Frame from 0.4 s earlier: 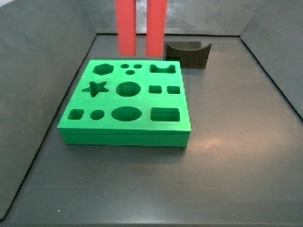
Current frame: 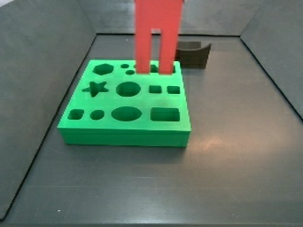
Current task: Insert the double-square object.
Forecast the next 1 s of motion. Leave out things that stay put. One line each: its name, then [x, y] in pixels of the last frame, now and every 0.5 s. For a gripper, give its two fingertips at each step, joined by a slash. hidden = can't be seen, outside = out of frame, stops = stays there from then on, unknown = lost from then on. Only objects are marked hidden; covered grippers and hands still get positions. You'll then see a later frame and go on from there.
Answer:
red double-square peg: [158, 25] [166, 46] [171, 50]
robot gripper: [134, 2]/[184, 3] [144, 36]/[188, 37] [151, 41]/[192, 44]

